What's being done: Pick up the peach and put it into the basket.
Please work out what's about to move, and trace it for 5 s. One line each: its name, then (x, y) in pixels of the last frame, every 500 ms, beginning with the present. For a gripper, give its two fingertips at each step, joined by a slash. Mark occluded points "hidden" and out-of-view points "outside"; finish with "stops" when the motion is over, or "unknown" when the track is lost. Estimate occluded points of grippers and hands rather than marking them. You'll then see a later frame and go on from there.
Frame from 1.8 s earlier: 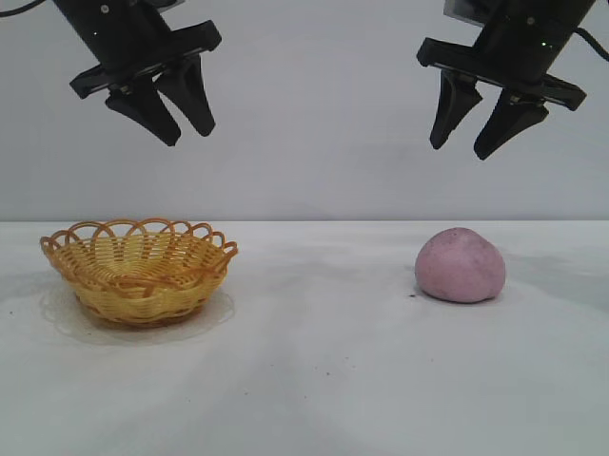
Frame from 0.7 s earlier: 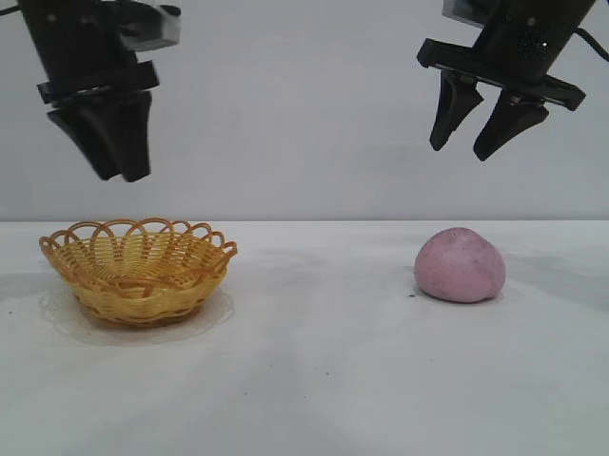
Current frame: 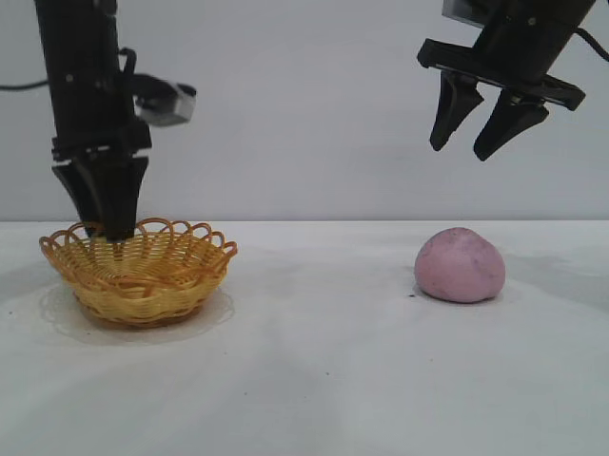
yellow wicker basket: (139, 272) (179, 249) (226, 238) (259, 253) (260, 262) stops
left gripper: (95, 237)/(119, 241) (110, 226)/(126, 221) (137, 234)/(149, 221) (161, 267)/(178, 247) (141, 286)/(209, 241) (80, 230)/(159, 199) outside outside outside outside outside

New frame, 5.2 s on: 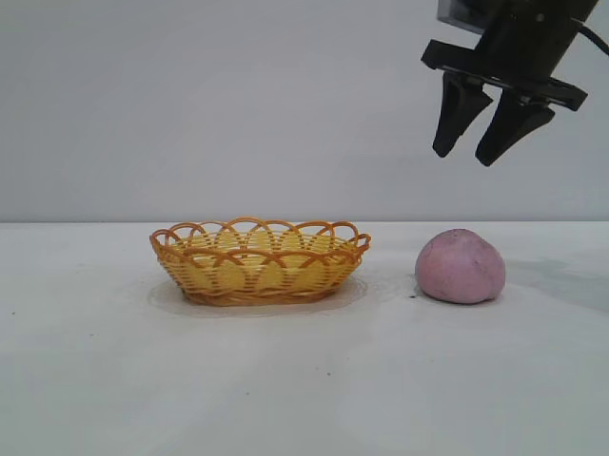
pink peach: (460, 266) (460, 266) (460, 266) (461, 268) (421, 171) (299, 184) (265, 230) (242, 251) stops
right gripper: (441, 156)/(484, 165) (457, 136)/(501, 147) (438, 162)/(484, 167) (455, 243)/(485, 239) (423, 157)/(444, 149) (300, 168)/(319, 160) (267, 207)/(290, 204) (294, 202)/(332, 202) (436, 184)/(475, 182) (571, 159)/(605, 156) (602, 66)/(607, 65)

